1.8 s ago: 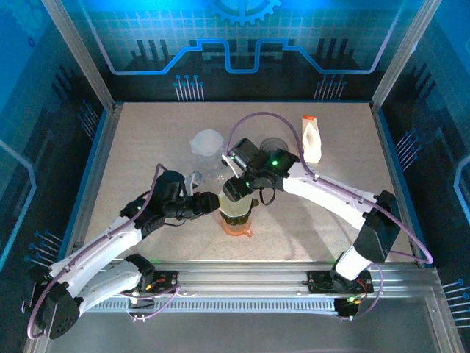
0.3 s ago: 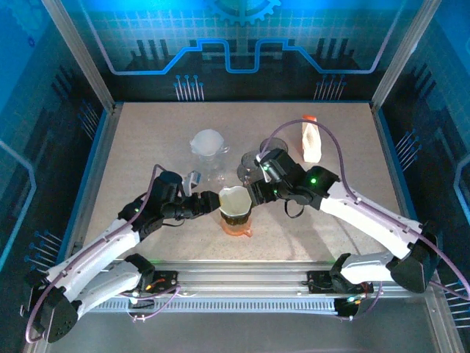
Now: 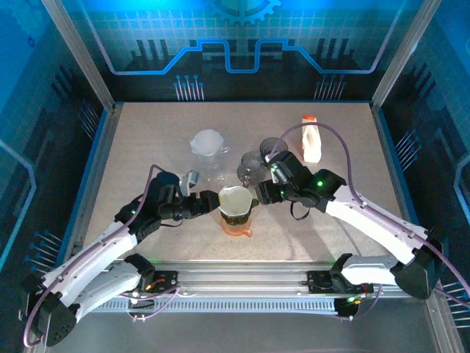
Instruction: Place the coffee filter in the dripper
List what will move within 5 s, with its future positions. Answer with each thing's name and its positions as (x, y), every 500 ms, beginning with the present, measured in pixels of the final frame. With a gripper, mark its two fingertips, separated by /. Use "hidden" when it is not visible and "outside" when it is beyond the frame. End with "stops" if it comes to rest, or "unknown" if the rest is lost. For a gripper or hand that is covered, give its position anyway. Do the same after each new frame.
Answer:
white paper coffee filter: (235, 201) (235, 201) (235, 201) (235, 201) (235, 201) (235, 201) (233, 200) (226, 194) (218, 188) (211, 182) (204, 174)
dark green dripper: (236, 208) (236, 208) (236, 208) (236, 208) (236, 208) (236, 208) (235, 207) (228, 201) (220, 196) (213, 189) (207, 182)
orange glass carafe: (236, 221) (236, 221) (236, 221) (236, 221) (236, 221) (236, 221) (235, 220) (229, 216) (223, 211) (216, 205) (210, 198)
robot's left gripper: (211, 205)/(222, 201) (196, 200)/(213, 195) (183, 203)/(202, 198) (182, 207)/(201, 201) (181, 207)/(201, 200) (180, 208)/(200, 201) (180, 208)/(200, 201) (177, 209)/(197, 202) (174, 210)/(195, 202) (172, 211)/(192, 203) (170, 212)/(191, 204)
robot's right gripper: (261, 191)/(278, 185) (268, 215)/(282, 212) (261, 227)/(271, 225) (257, 239)/(266, 232) (253, 239)/(260, 230) (249, 239)/(255, 232) (247, 237)/(252, 231) (242, 233)/(246, 228) (234, 228)/(238, 223) (217, 215)/(221, 210) (208, 208)/(213, 201)

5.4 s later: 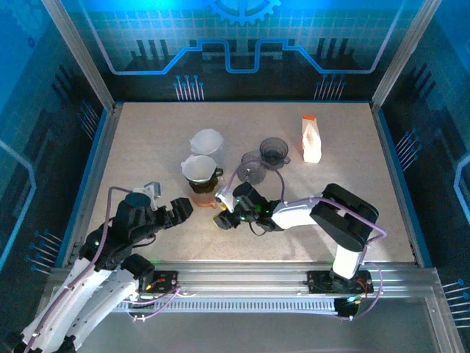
grey glass carafe: (251, 168) (251, 168) (251, 168) (251, 168) (251, 168) (253, 192) (247, 216) stops
robot's right gripper: (215, 217)/(222, 208) (230, 210)/(241, 201) (251, 176)/(265, 172) (245, 177)/(259, 176) (251, 177)/(256, 177) (258, 203)/(262, 201) (253, 229)/(261, 225) (259, 194)/(274, 189) (275, 155)/(289, 156) (275, 152)/(287, 154) (268, 161)/(280, 161)

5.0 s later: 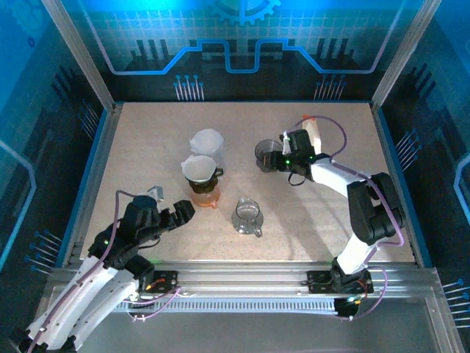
grey transparent dripper: (269, 155) (267, 156) (267, 156) (267, 155) (266, 153) (264, 157) (256, 183) (249, 204) (248, 202) stops
robot's right gripper: (268, 161)/(280, 161) (264, 162)/(277, 162) (267, 163)/(280, 164) (269, 167)/(280, 166) (273, 165)/(276, 164) (273, 167)/(275, 167) (267, 203)/(268, 202) (264, 218)/(265, 216) (262, 216)/(263, 214) (261, 215)/(263, 213) (256, 219)/(265, 211)

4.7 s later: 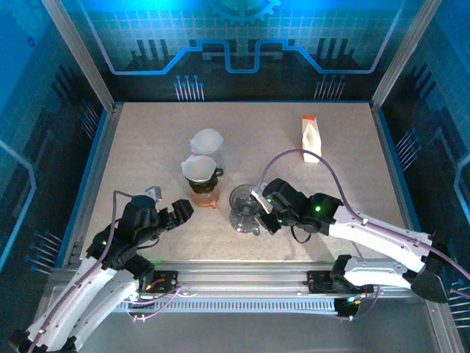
robot's right gripper: (260, 216)/(262, 214) (254, 221)/(267, 209) (258, 216)/(272, 203) (277, 178)/(291, 173) (303, 145)/(310, 146) (304, 134)/(312, 137) (305, 128)/(313, 132) (305, 130)/(310, 133) (308, 131)/(308, 131) (313, 131)/(320, 134) (315, 138)/(326, 140)

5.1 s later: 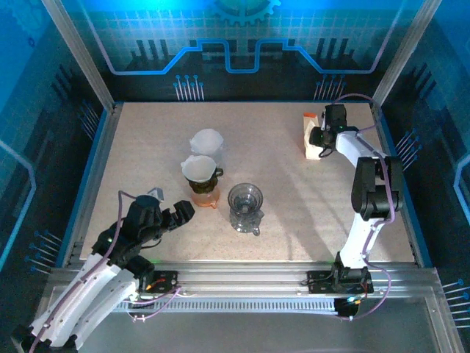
orange and white filter pack: (313, 137) (301, 136) (286, 138) (284, 140) (285, 140) (285, 140) stops
robot's right gripper: (314, 138)/(324, 140) (308, 135)/(310, 135) (291, 140)/(295, 139) (292, 135)/(305, 133) (286, 136)/(300, 134) (292, 138)/(305, 135) (296, 137)/(309, 133) (298, 140)/(311, 137) (285, 131)/(294, 133) (283, 132)/(290, 136) (282, 128)/(289, 132)

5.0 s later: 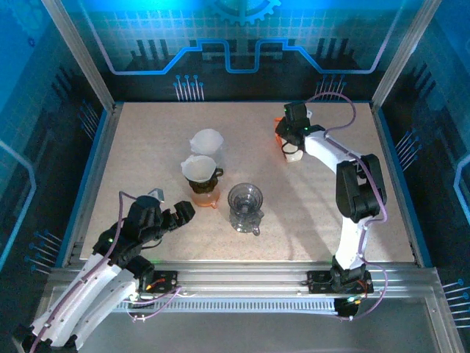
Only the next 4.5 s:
orange and white filter pack: (289, 140) (289, 138) (291, 138) (291, 138) (291, 138) (291, 135) (291, 132) stops
robot's right gripper: (282, 128)/(289, 132) (285, 132)/(285, 132) (288, 126)/(288, 126) (290, 124)/(296, 126) (285, 128)/(292, 131) (284, 126)/(290, 130) (288, 131)/(288, 131) (294, 119)/(294, 119) (299, 123)/(309, 125) (299, 150)/(308, 152)

